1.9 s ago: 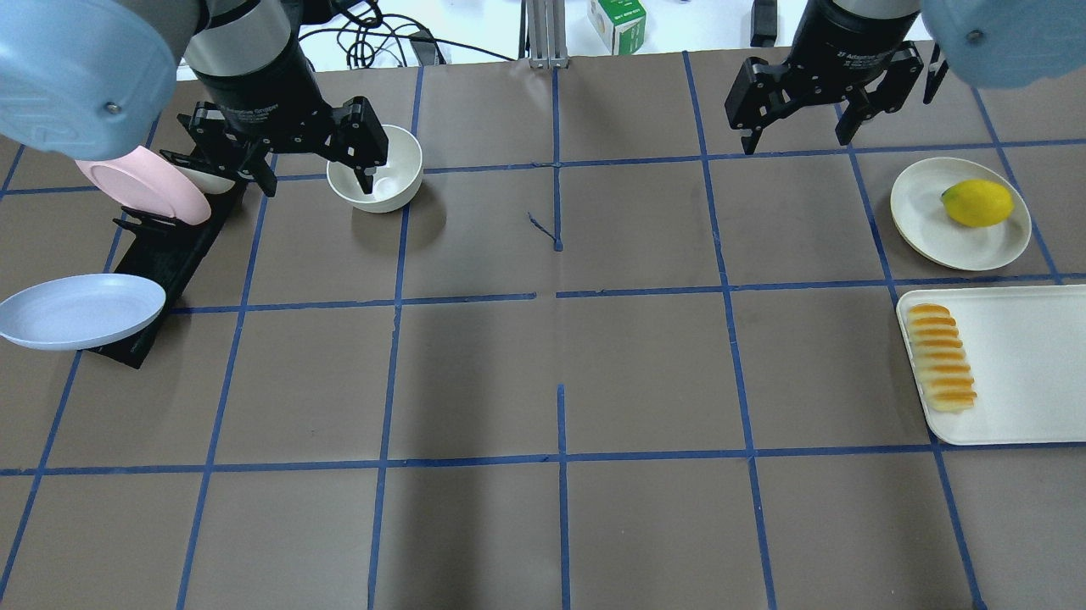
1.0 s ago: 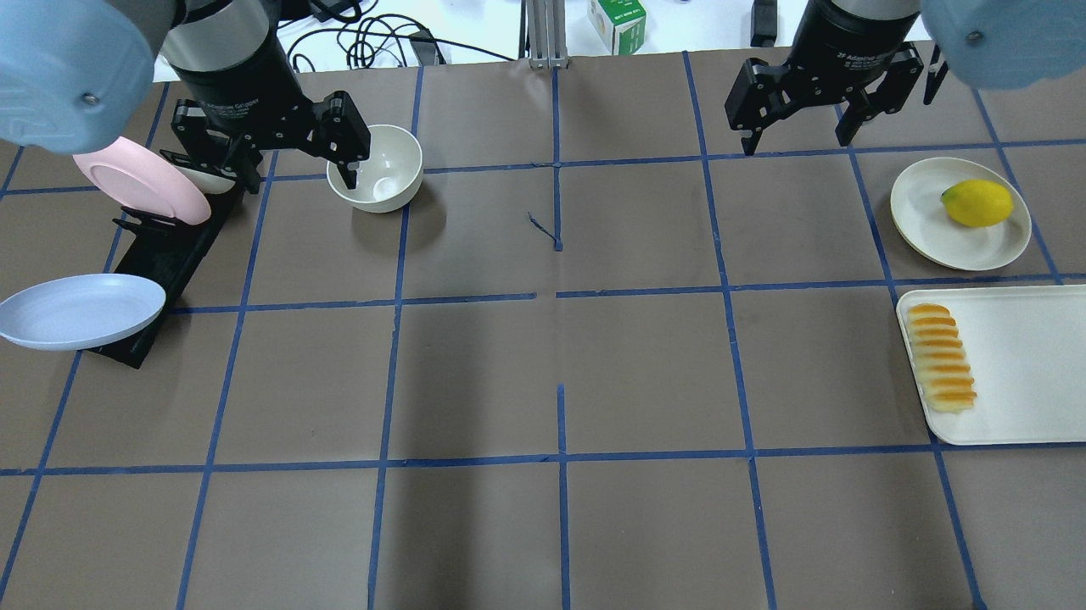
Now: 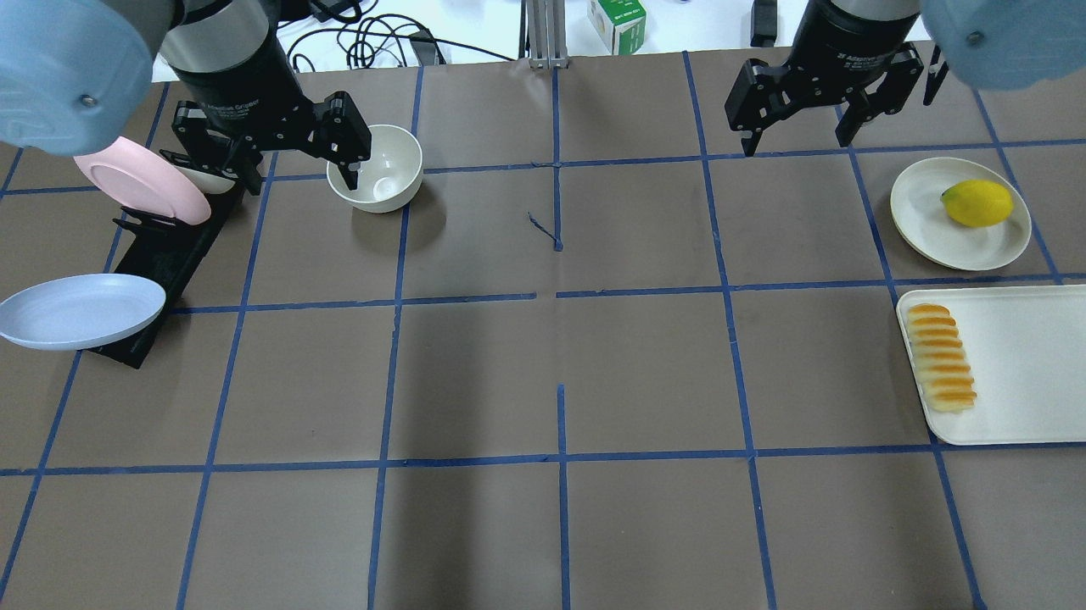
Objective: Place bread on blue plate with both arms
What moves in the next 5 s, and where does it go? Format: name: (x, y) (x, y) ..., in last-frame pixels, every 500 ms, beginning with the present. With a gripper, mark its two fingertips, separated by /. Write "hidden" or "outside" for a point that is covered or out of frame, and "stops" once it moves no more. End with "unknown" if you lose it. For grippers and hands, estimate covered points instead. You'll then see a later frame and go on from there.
blue plate: (80, 312) (80, 312) (80, 312) (80, 312) (80, 312) (79, 312) (69, 312) (65, 317) (70, 307) (206, 265) (343, 224)
robot's left gripper: (266, 189)/(353, 183) (206, 184)/(294, 172) (25, 227)/(108, 190) outside/(20, 235) outside/(27, 275) outside/(36, 302) (2, 333)/(2, 333) outside outside (110, 299)/(110, 299) (247, 244)/(247, 244)

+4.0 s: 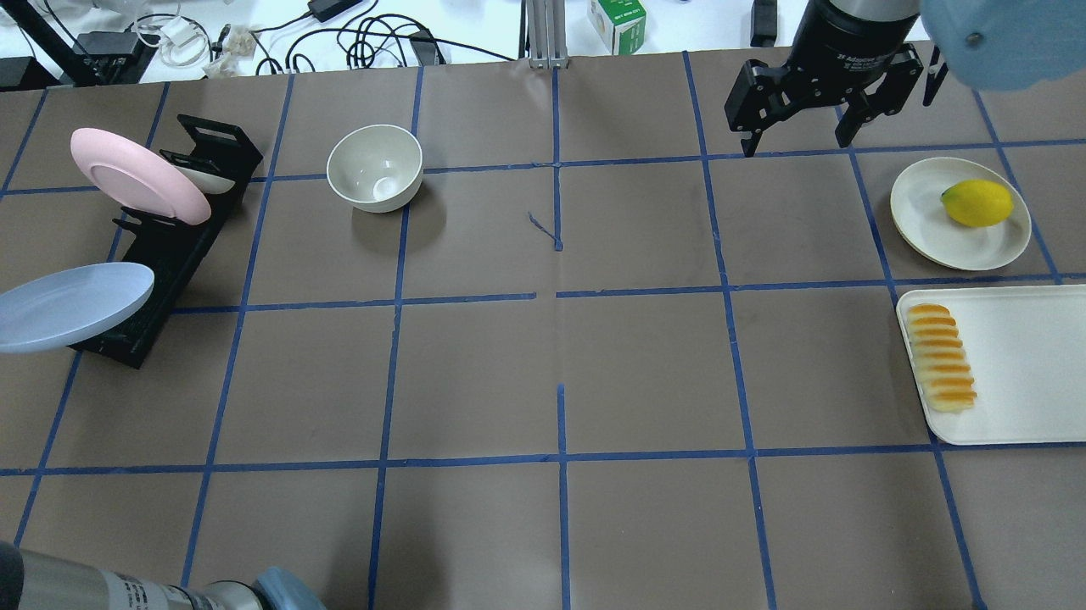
blue plate: (65, 308) (201, 267) (338, 226) (469, 201) (530, 243) (560, 274) (569, 282) stops
ridged golden bread: (942, 358) (942, 358) (942, 358) (942, 358) (942, 358) (942, 358) (944, 359) (946, 361) (948, 362) (885, 327) (801, 280)
robot's left gripper: outside (105, 301)/(105, 301) (241, 247)/(241, 247) (401, 218)/(401, 218) (469, 270)/(469, 270) (502, 294)/(502, 294) (506, 285)/(520, 278) (464, 231)/(524, 206) (390, 177)/(466, 157) (315, 158)/(403, 149) (265, 164)/(358, 161)
robot's right gripper: (749, 149)/(836, 141) (749, 149)/(836, 141) (760, 149)/(847, 139) (806, 146)/(893, 136) (928, 195)/(1009, 192) (918, 294)/(988, 297) (894, 325)/(959, 326) (906, 335)/(971, 333) (923, 350)/(979, 351) (939, 336)/(947, 336) (885, 260)/(893, 260)

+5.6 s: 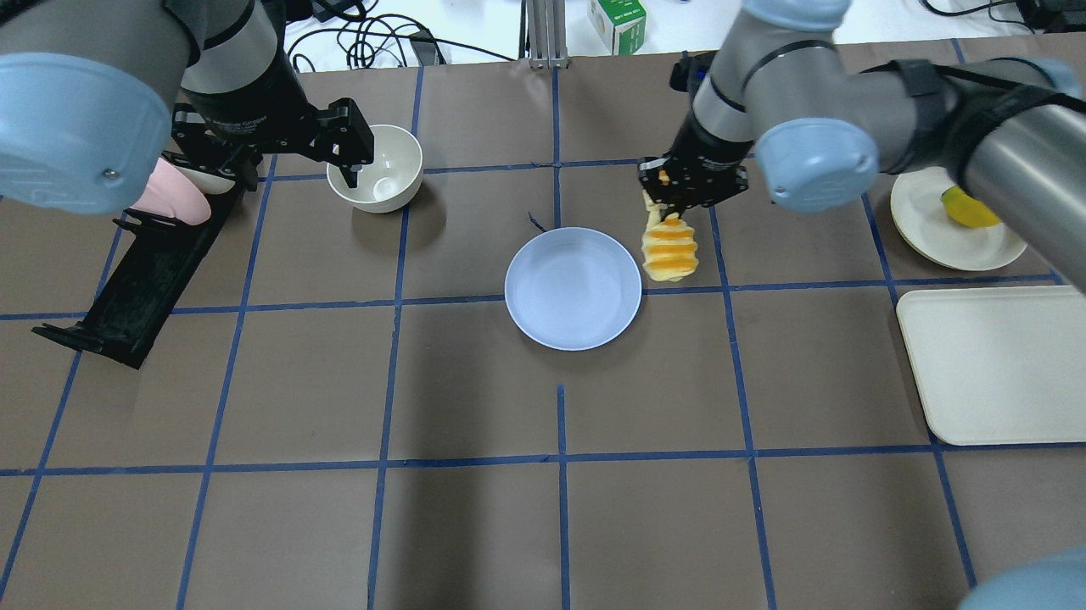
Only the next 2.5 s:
ridged golden bread: (669, 237) (600, 266) (555, 284) stops
robot's left gripper: (262, 183)/(352, 180) (239, 182)/(330, 176) (254, 194)/(343, 186) (269, 213)/(356, 209) stops
robot's right gripper: (667, 215)/(674, 215) (559, 250)/(566, 251) (545, 260)/(575, 264) (582, 210)/(646, 219) (736, 179)/(819, 179) (760, 181)/(851, 177)

